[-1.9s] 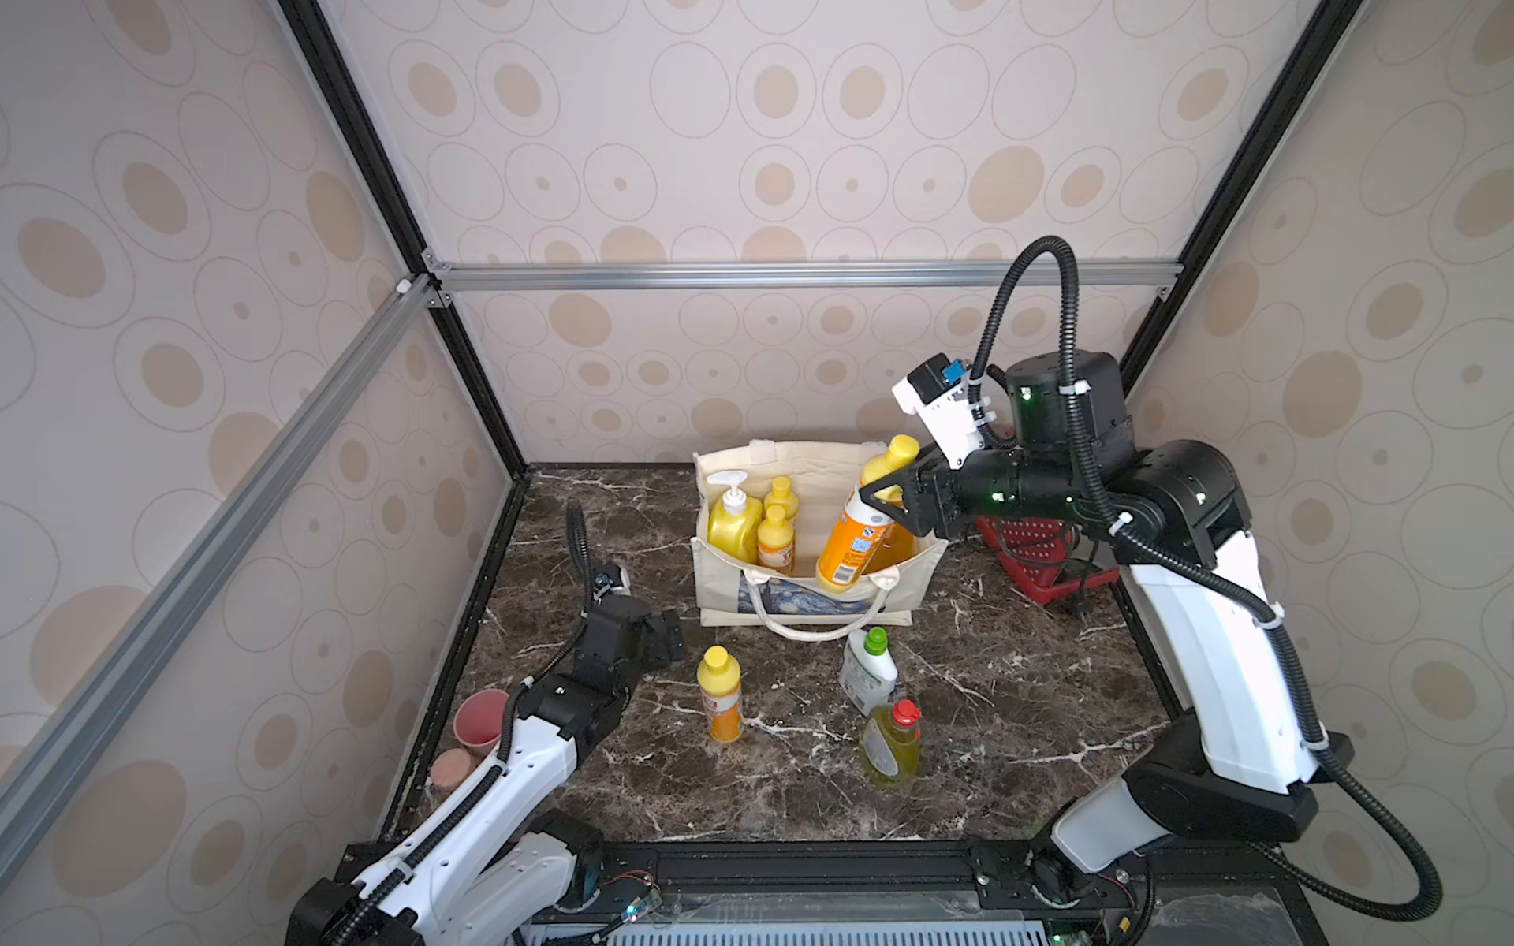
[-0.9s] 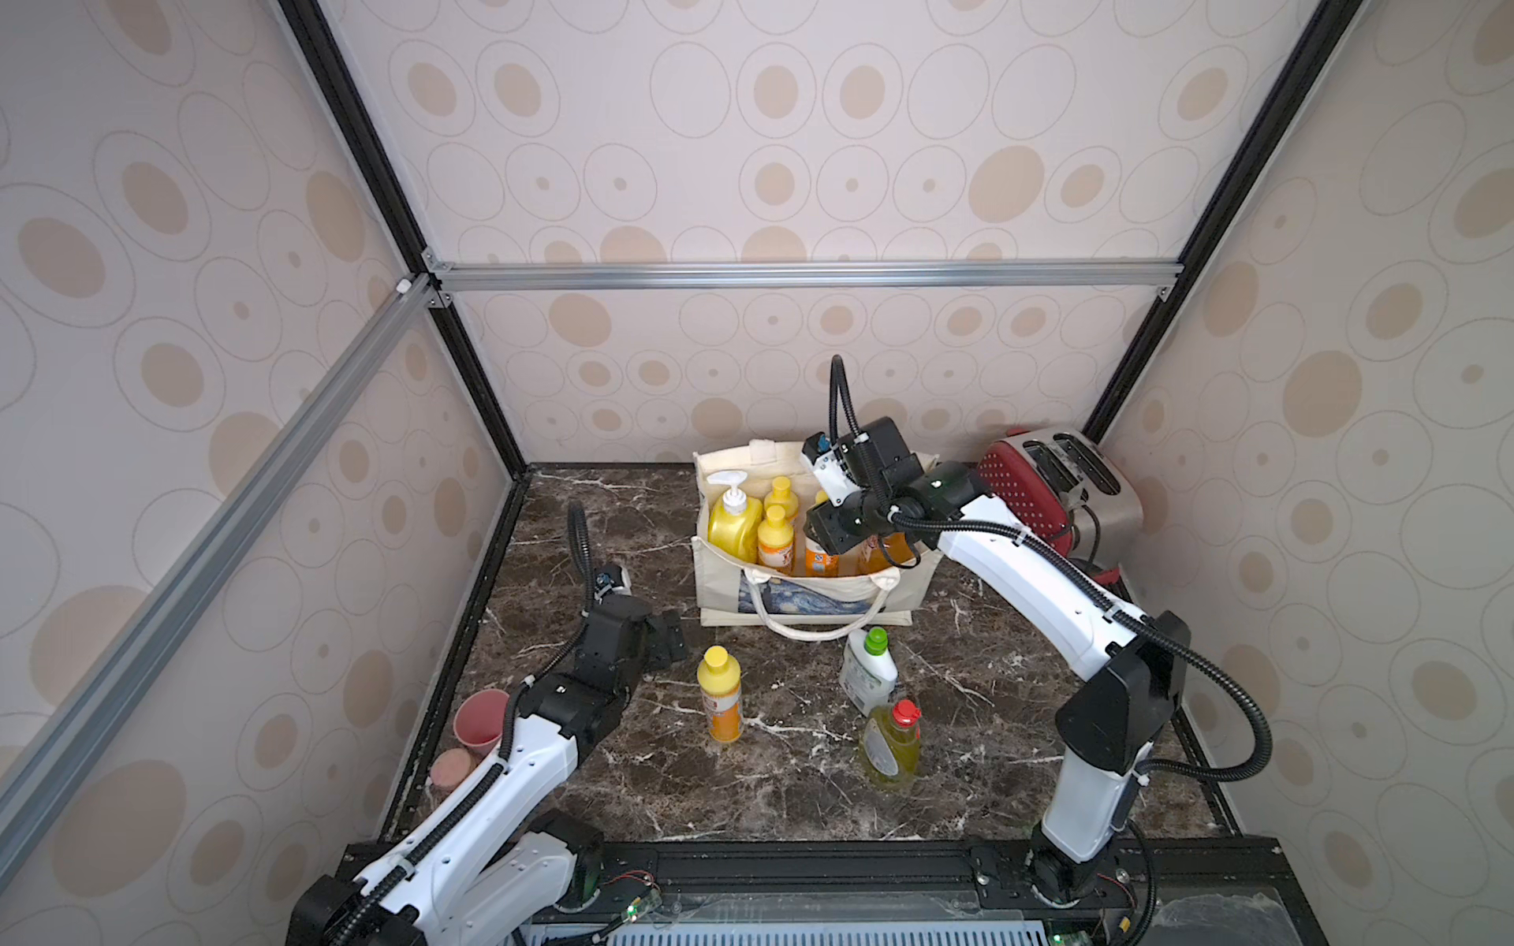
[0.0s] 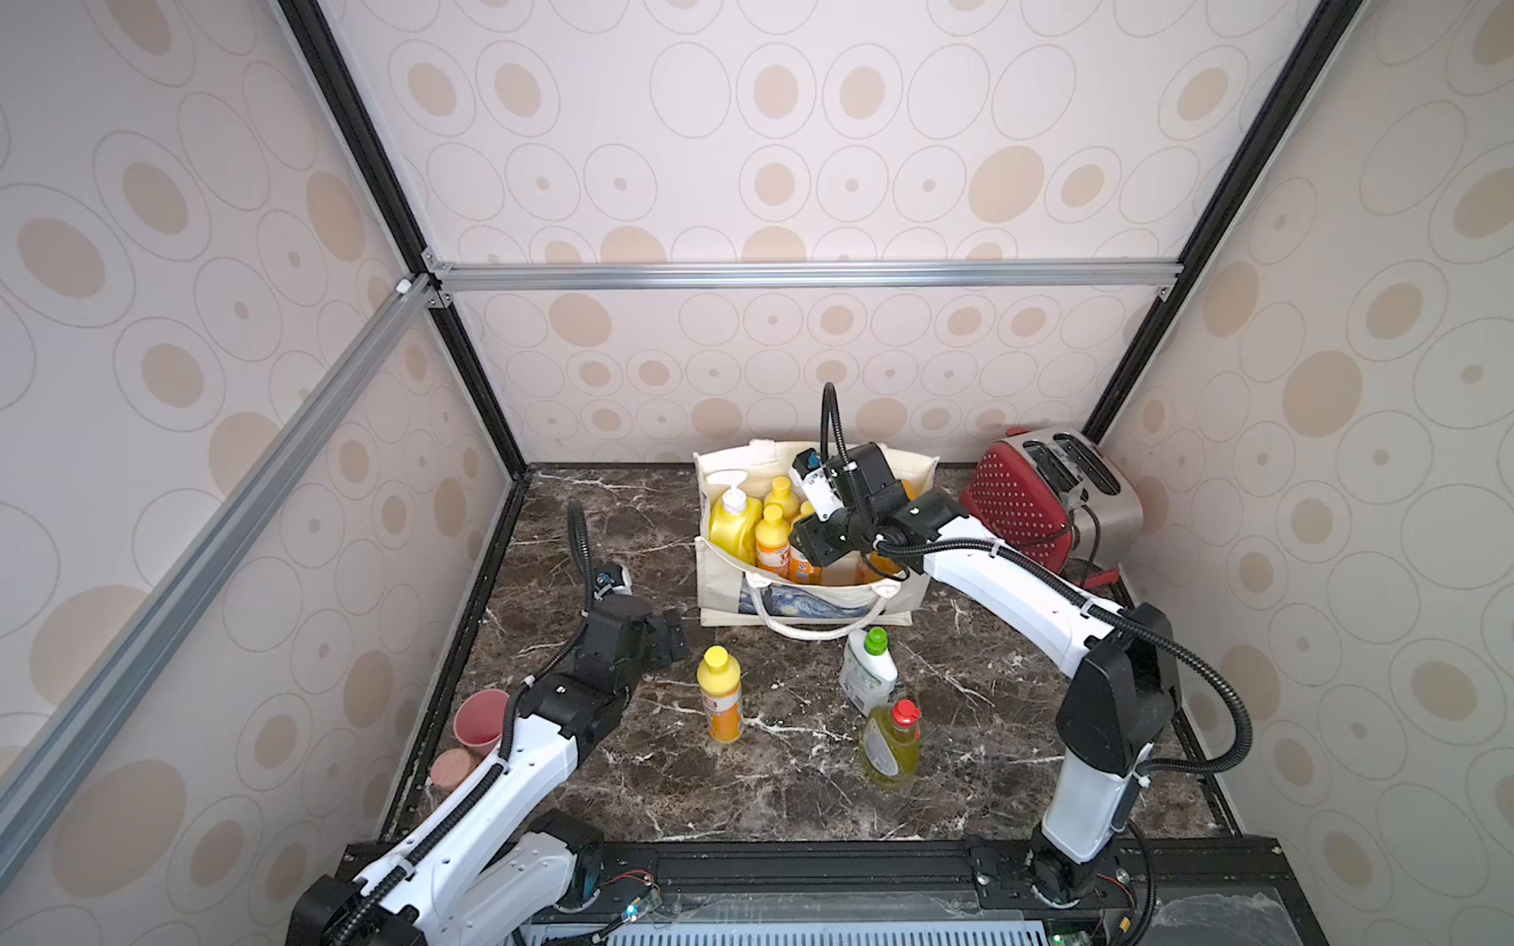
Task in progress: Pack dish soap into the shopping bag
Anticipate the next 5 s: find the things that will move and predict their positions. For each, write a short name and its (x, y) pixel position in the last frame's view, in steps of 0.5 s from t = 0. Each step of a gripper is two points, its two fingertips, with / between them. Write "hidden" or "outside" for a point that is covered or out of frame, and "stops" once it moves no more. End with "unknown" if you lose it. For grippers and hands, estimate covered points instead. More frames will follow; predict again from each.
right gripper: (790, 539)/(814, 518) (796, 529)/(819, 508) (801, 519)/(823, 497) (807, 508)/(828, 487) (801, 531)/(819, 506) (800, 541)/(818, 515) (807, 526)/(826, 505) (806, 518)/(823, 496) (801, 521)/(818, 497) stops

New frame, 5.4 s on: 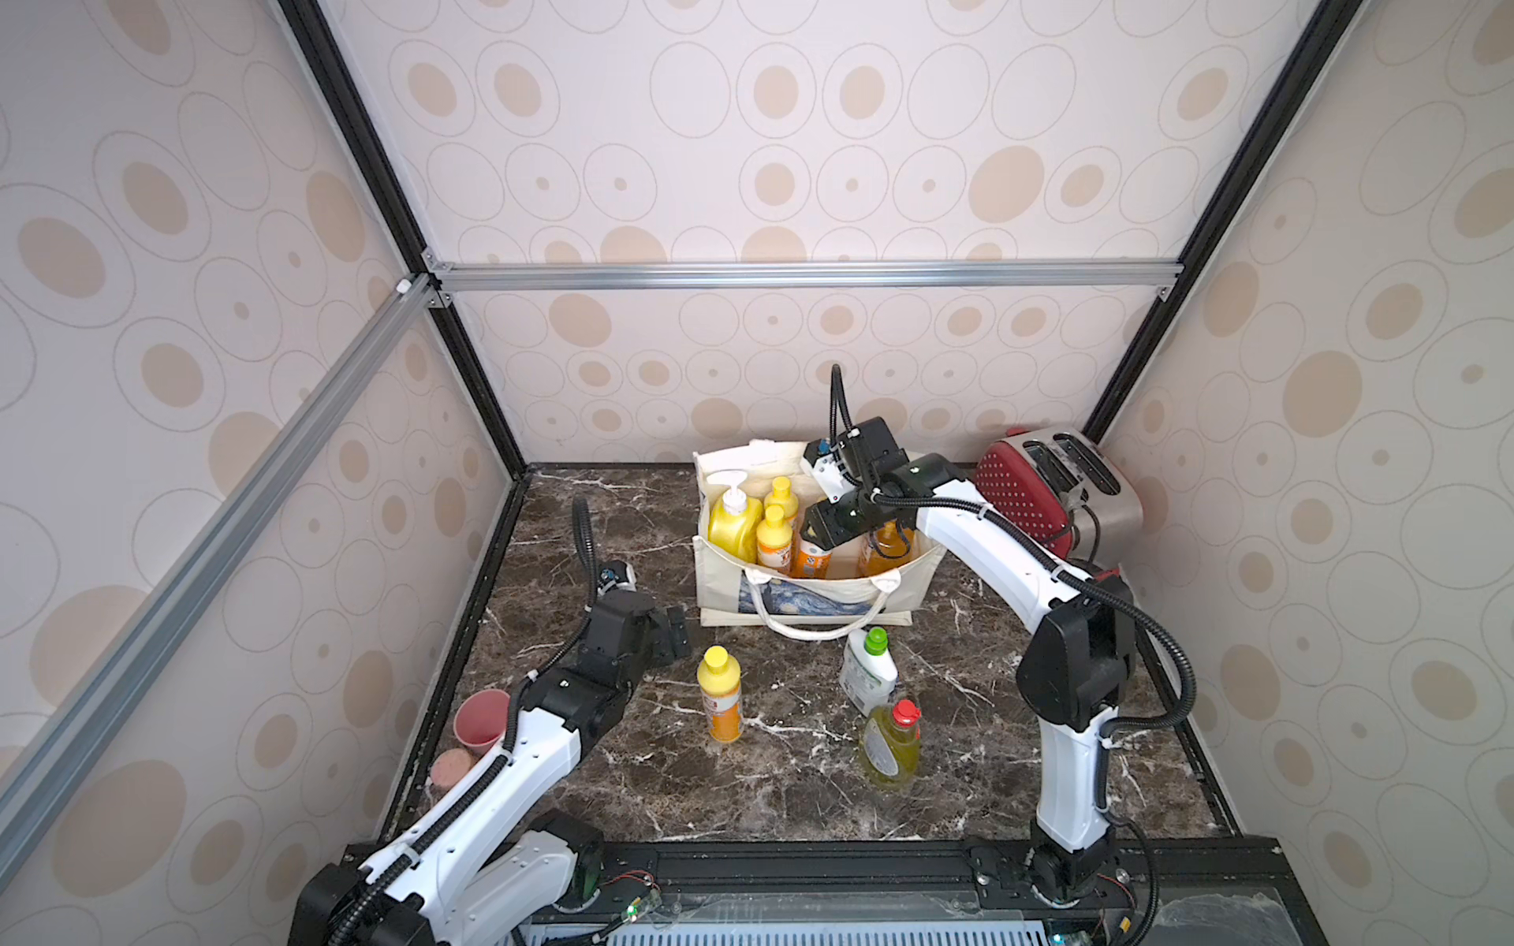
orange soap bottle with yellow cap: (811, 551) (818, 536) stops
right gripper: (800, 532)/(818, 511) (806, 512)/(825, 492) (805, 491)/(824, 474) (800, 495)/(819, 478) (791, 490)/(813, 472) (785, 488)/(809, 469) (797, 517)/(823, 494) (777, 631)/(803, 597) (726, 703)/(748, 667) (707, 705)/(729, 671) (701, 696)/(726, 668)

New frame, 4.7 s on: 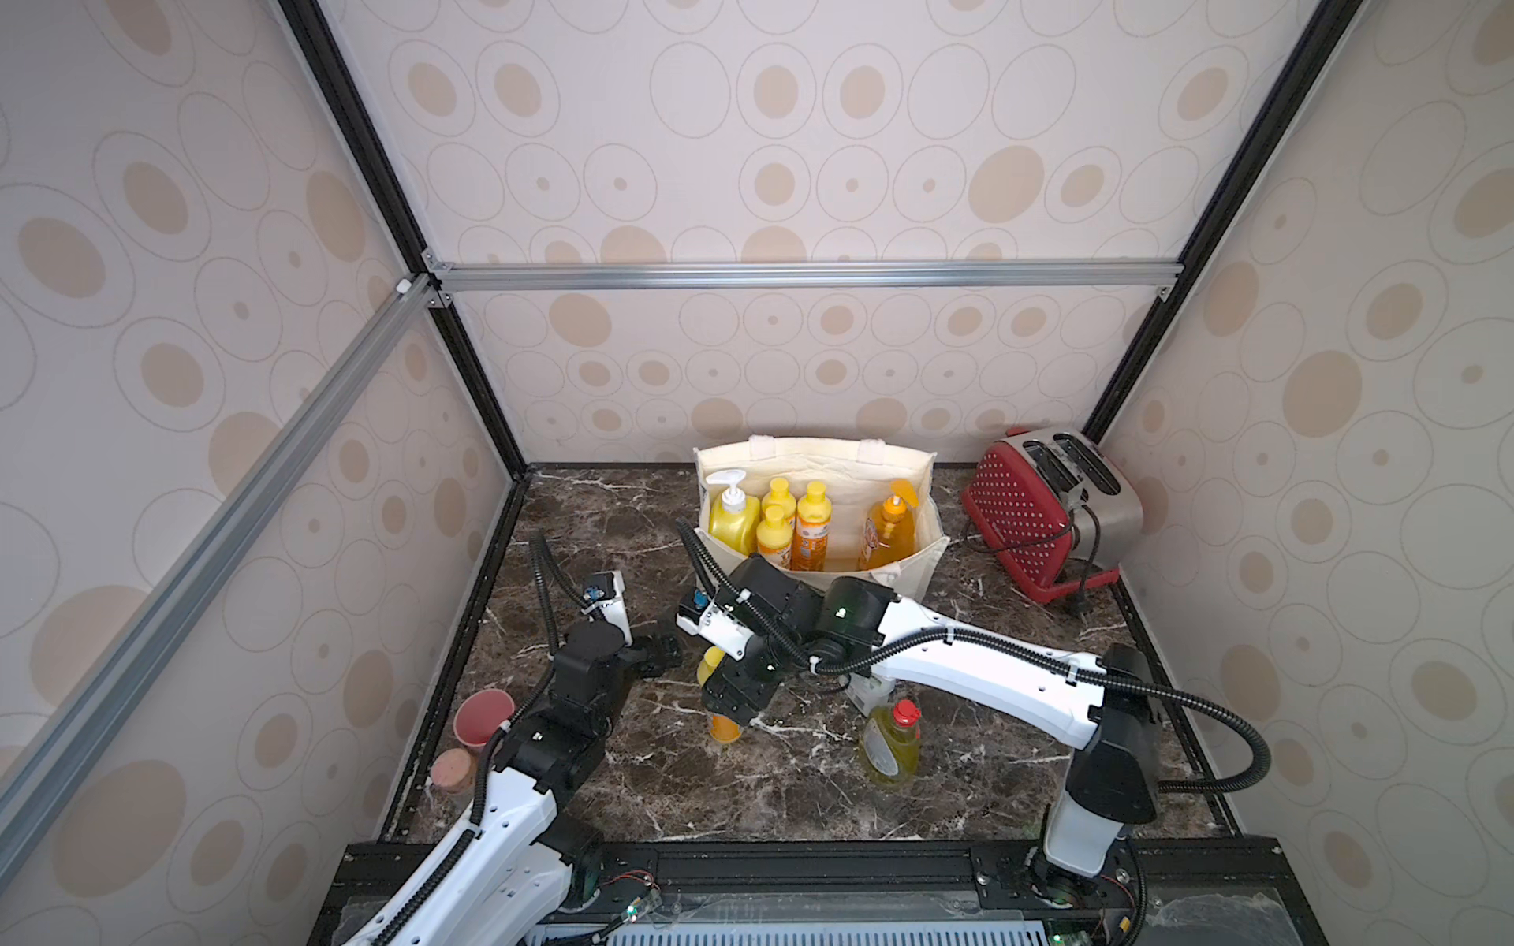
orange soap bottle with yellow cap: (722, 695) (722, 695) (726, 700) (734, 661) (775, 566) (848, 478) (853, 531) (850, 541) (833, 539) (816, 542) (811, 551)
left gripper: (672, 620)/(679, 655) (672, 620)/(679, 655) (672, 620)/(679, 655) (674, 620)/(679, 655) (674, 620)/(679, 656) (676, 611)/(681, 647) (705, 569)/(710, 607) (774, 579)/(767, 611) (769, 589)/(762, 608) stops
right gripper: (703, 700)/(726, 667) (700, 693)/(726, 669) (705, 691)/(729, 672) (721, 653)/(746, 628) (768, 558)/(796, 532) (838, 459)/(874, 439) (831, 519)/(860, 495) (828, 526)/(857, 503) (811, 516)/(840, 494) (797, 520)/(823, 501) (792, 527)/(818, 511)

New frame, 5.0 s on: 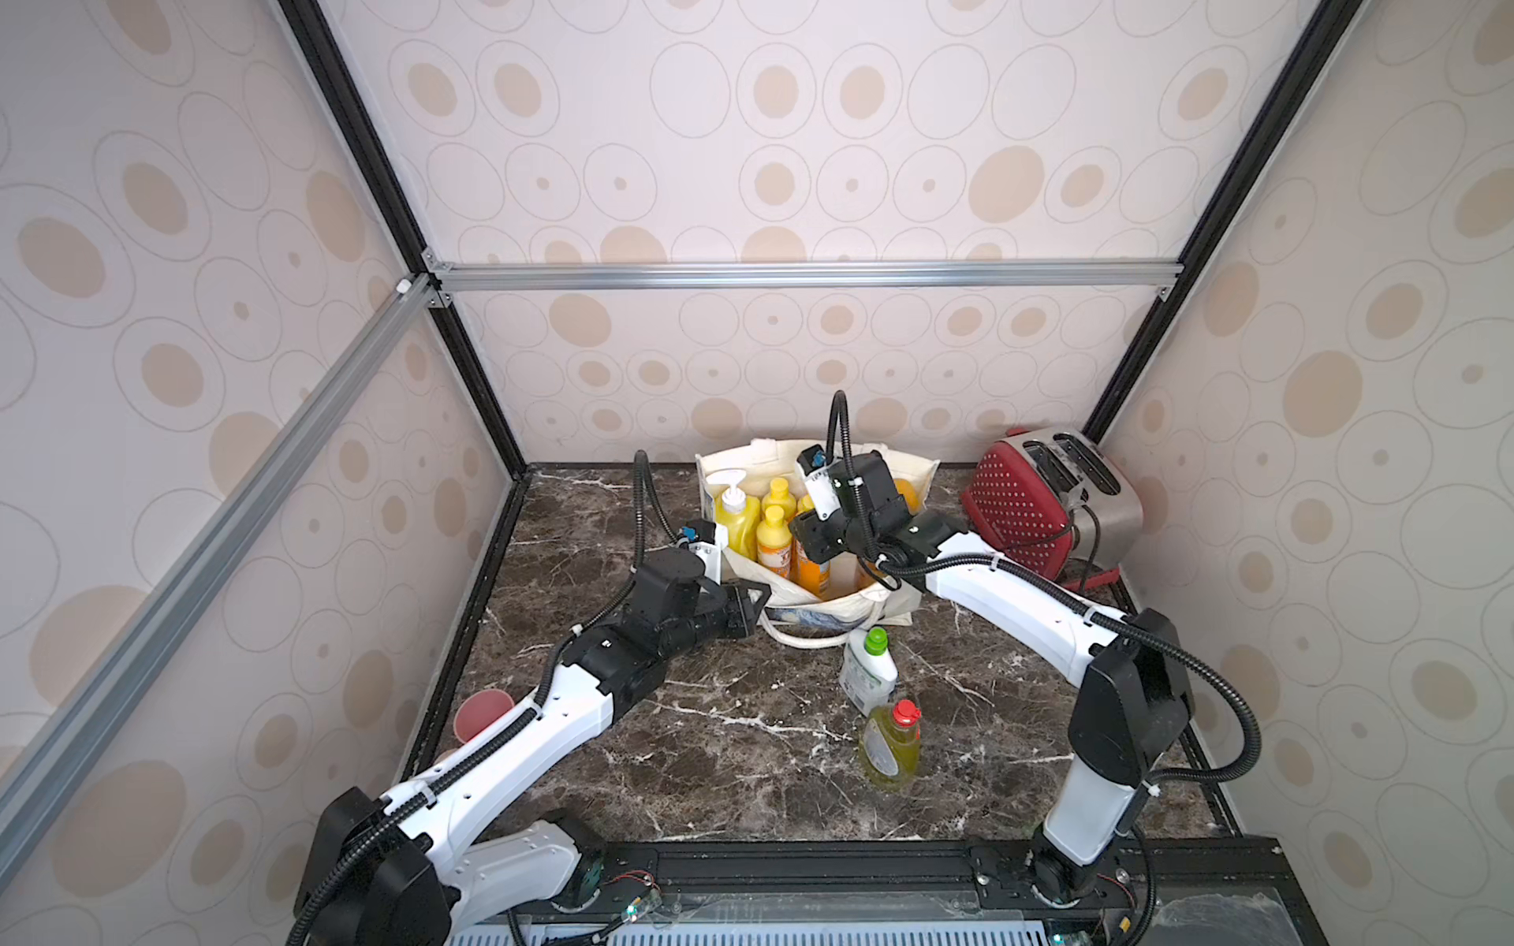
left gripper: (771, 591)/(764, 608) (773, 591)/(766, 608) (774, 591)/(766, 608) (774, 591)/(766, 608) (774, 591)/(766, 608) (774, 591)/(766, 608) (774, 591)/(766, 608) (774, 591)/(766, 608) (774, 592)/(766, 611) (779, 593)/(766, 625) (767, 592)/(754, 637)
right gripper: (792, 527)/(818, 511) (792, 527)/(820, 513) (798, 521)/(828, 506) (828, 518)/(849, 497) (816, 523)/(837, 500) (813, 524)/(834, 500) (809, 521)/(831, 498) (803, 519)/(825, 497) (800, 520)/(824, 498) (803, 516)/(827, 493) (873, 566)/(900, 542)

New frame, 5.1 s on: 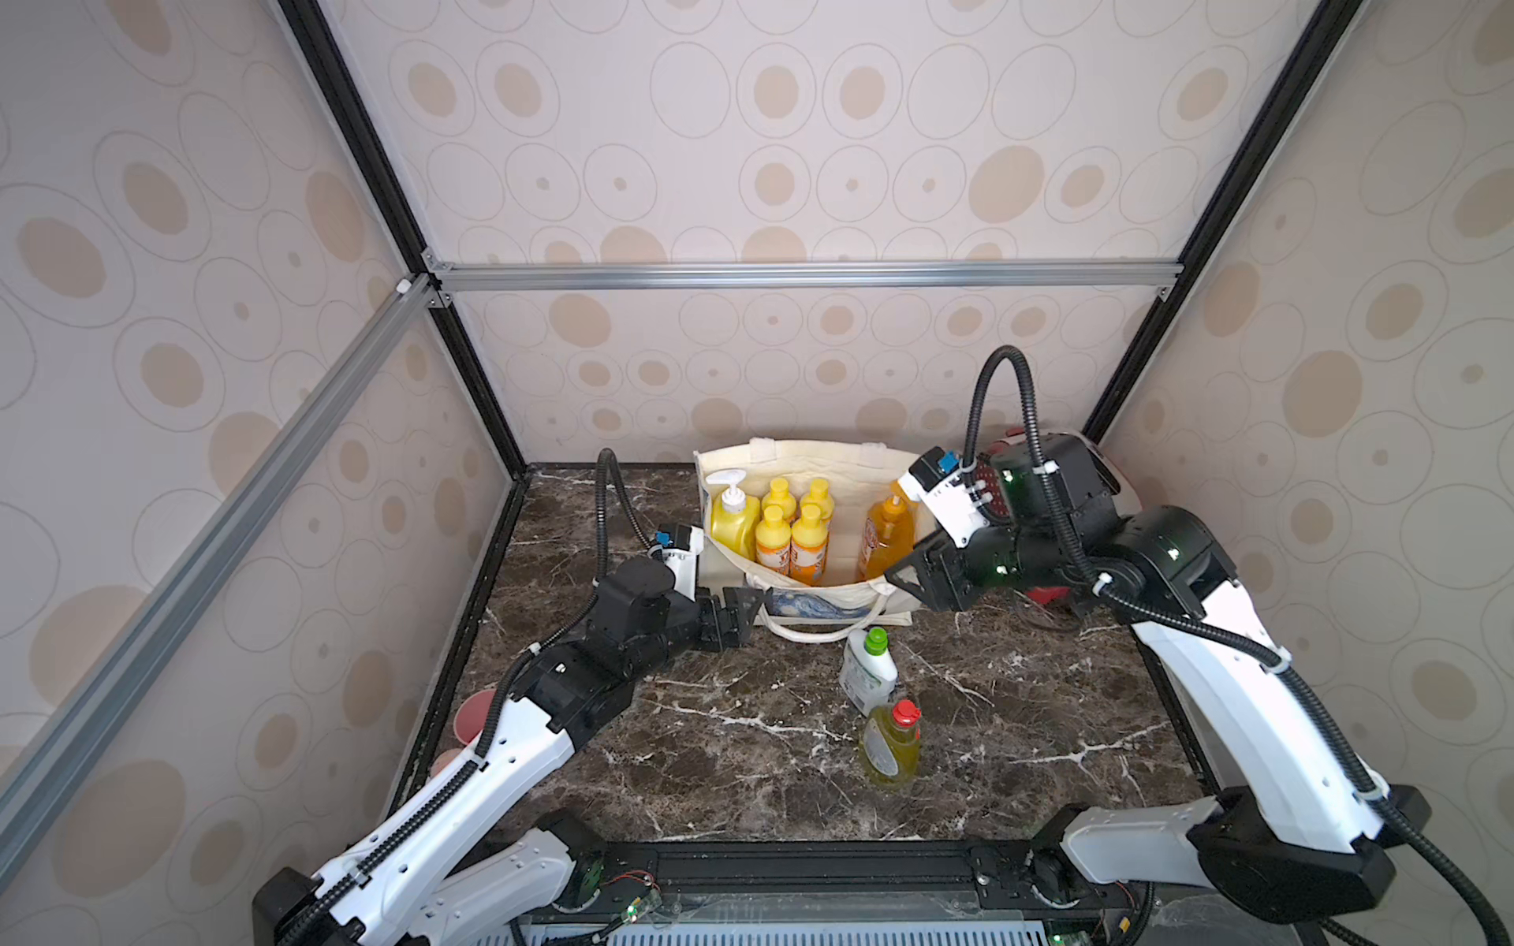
white soap bottle with green cap: (868, 672) (868, 672) (868, 672) (865, 673) (857, 676) (823, 637) (872, 574) (875, 515) (864, 498) (852, 514) (841, 533)
right gripper: (885, 575)/(913, 551) (879, 656)/(905, 624) (858, 654)/(881, 630) (852, 649)/(876, 632) (847, 653)/(871, 634) (836, 609)/(862, 585) (866, 524)/(894, 498) (875, 463)/(901, 443) (862, 446)/(888, 429) (862, 472)/(876, 447) (863, 502)/(864, 467)

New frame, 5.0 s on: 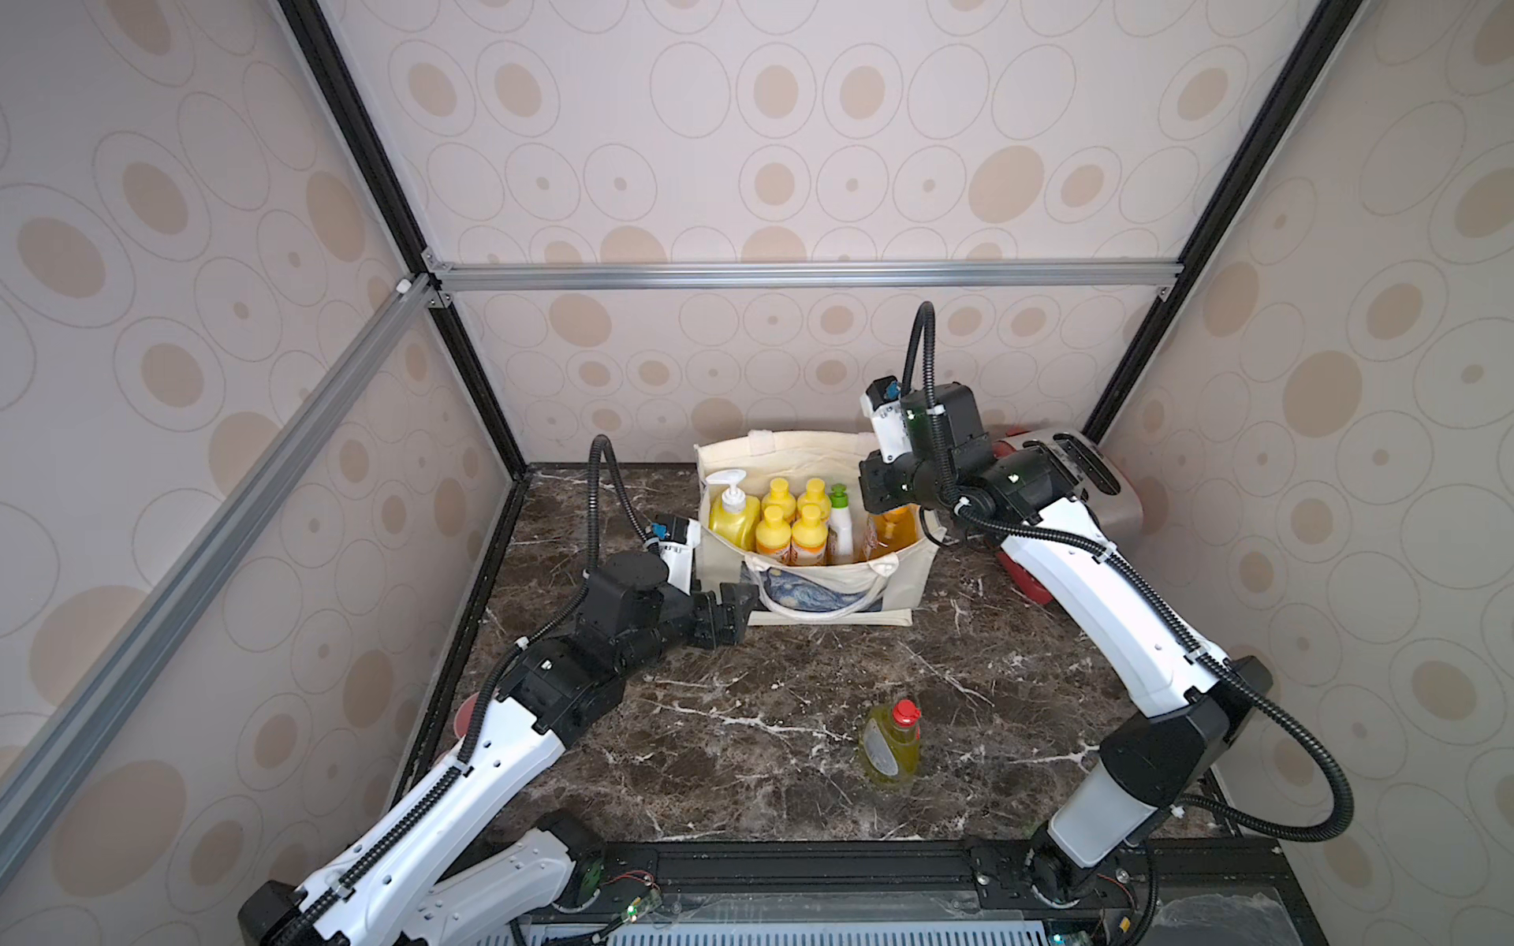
left gripper: (759, 587)/(743, 636) (778, 573)/(761, 619) (797, 559)/(778, 603) stops
right gripper: (863, 504)/(863, 468) (852, 502)/(860, 472) (840, 500)/(856, 476) (834, 504)/(852, 483) (832, 513)/(849, 492) (831, 520)/(847, 499) stops

